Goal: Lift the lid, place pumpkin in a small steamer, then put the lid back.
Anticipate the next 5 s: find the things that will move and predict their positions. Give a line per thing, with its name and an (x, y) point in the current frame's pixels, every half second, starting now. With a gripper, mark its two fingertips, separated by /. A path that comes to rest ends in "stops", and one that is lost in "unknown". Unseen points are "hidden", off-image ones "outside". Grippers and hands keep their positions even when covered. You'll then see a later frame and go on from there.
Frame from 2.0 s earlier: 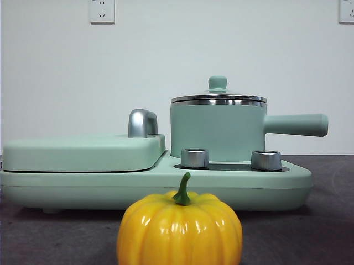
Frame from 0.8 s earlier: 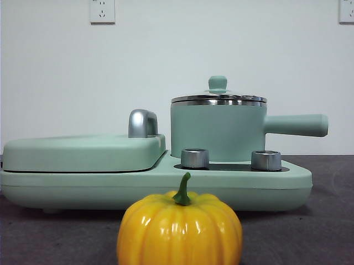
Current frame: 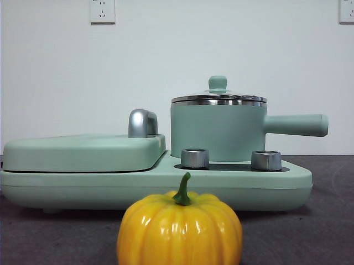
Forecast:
left gripper: outside outside (166, 24)/(202, 0) (190, 69)/(232, 50) (194, 83)/(235, 72) (202, 87)/(242, 81) (208, 86)/(234, 82) (209, 87)/(233, 84) (210, 90)/(232, 88) (212, 90)/(228, 88) (212, 85)/(228, 84)

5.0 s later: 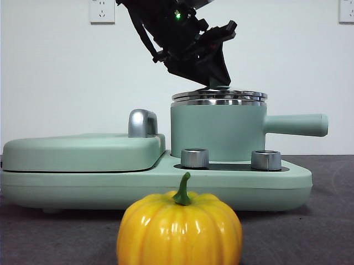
glass lid with green knob: (219, 91) (204, 49) (151, 30) (115, 20) (104, 17) (103, 17) (103, 18) (102, 18) (98, 19) stops
yellow toy pumpkin: (180, 233) (180, 233) (180, 233) (180, 233) (180, 233) (180, 233) (180, 233) (183, 189) (194, 89) (208, 67) (215, 104)
left gripper: (213, 87)/(228, 86) (198, 41)/(214, 39) (145, 20)/(161, 19) (110, 9)/(127, 7) (100, 6)/(116, 5) (99, 6)/(115, 5) (99, 7)/(115, 5) (98, 7)/(114, 6) (94, 8)/(110, 7) stops
right gripper: outside outside (246, 0)/(293, 36) (194, 43)/(258, 93) (130, 142)/(219, 168) (114, 210)/(211, 216) (123, 250)/(219, 246) (133, 213)/(223, 203) (157, 101)/(226, 104) (181, 74)/(231, 81) (193, 111)/(234, 114)

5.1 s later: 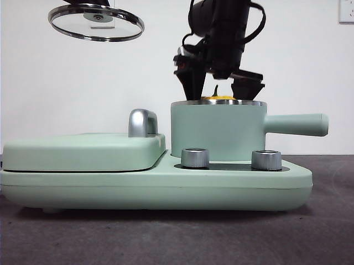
glass lid with green knob: (96, 20) (96, 20) (96, 20) (96, 20) (96, 20) (99, 20) (119, 27) (167, 44) (210, 58) (221, 83) (220, 90)
left gripper: (93, 9)/(109, 8) (93, 9)/(109, 8) (93, 9)/(109, 8) (93, 9)/(109, 8) (93, 9)/(109, 8) (96, 9)/(112, 8) (114, 16)/(130, 15) (161, 33)/(177, 31) (204, 48)/(220, 46) (215, 76)/(231, 74) (214, 86)/(230, 83)
right gripper: (194, 119)/(235, 122) (194, 136)/(232, 137) (193, 141)/(231, 142) (189, 130)/(229, 133) (187, 96)/(229, 103) (191, 33)/(236, 45) outside outside outside outside outside

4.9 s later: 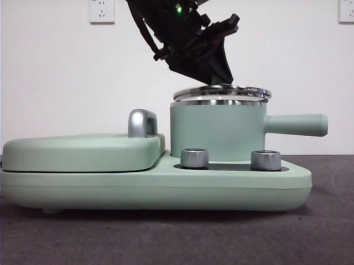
left gripper: (216, 86)/(231, 83) (211, 86)/(226, 83) (213, 88)/(228, 85) (213, 90)/(229, 87) (212, 90)/(228, 87) (211, 90)/(227, 87) (212, 91)/(228, 88) (205, 91)/(239, 84) (183, 46)/(220, 29) outside outside

